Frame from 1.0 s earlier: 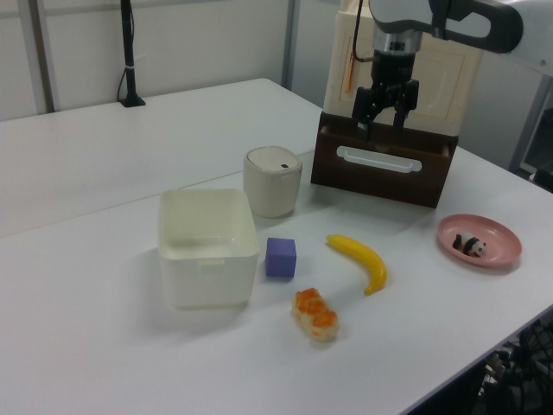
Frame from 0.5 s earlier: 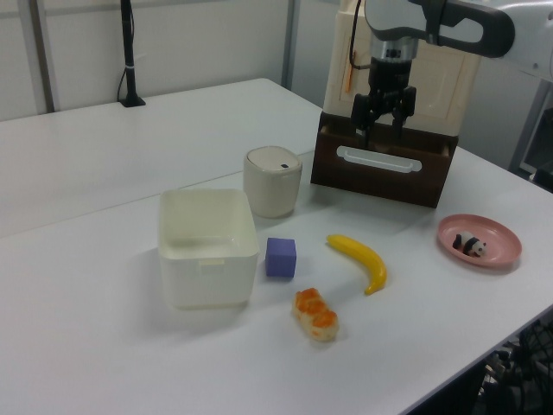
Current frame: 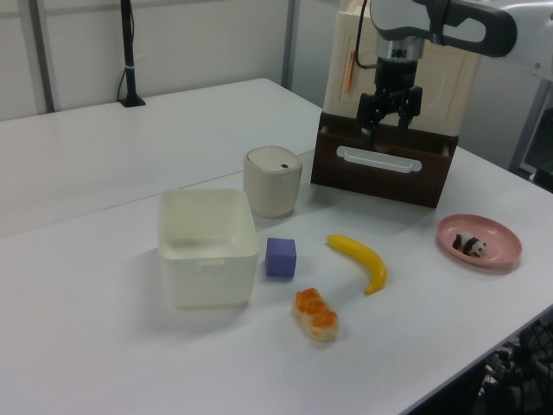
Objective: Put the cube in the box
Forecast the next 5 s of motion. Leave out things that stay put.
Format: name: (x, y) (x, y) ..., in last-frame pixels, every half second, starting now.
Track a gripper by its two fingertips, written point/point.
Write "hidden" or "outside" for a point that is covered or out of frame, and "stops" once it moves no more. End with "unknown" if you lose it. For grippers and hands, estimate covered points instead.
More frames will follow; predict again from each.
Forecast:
gripper: (401, 138)/(370, 145) (400, 138)/(370, 145) (401, 137)/(371, 145) (402, 137)/(371, 145) (402, 136)/(372, 144) (402, 136)/(372, 144) (401, 137)/(371, 145) (399, 147)/(371, 155) (401, 147)/(375, 157) (403, 157)/(382, 168) (399, 169)/(385, 181)

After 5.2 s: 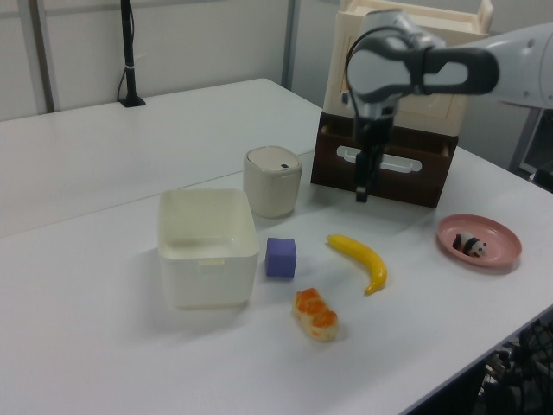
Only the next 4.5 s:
purple cube: (281, 258) (281, 258) (281, 258) (281, 254) (293, 219) (257, 212) (207, 246) (195, 274) stops
gripper: (375, 184)/(364, 200) (319, 207)/(319, 229) (294, 229)/(297, 253) (283, 248)/(284, 272) (302, 223)/(303, 238) (273, 185)/(271, 199) (213, 223)/(201, 249) (253, 179)/(235, 201) (359, 135)/(325, 144) (396, 135)/(361, 141)

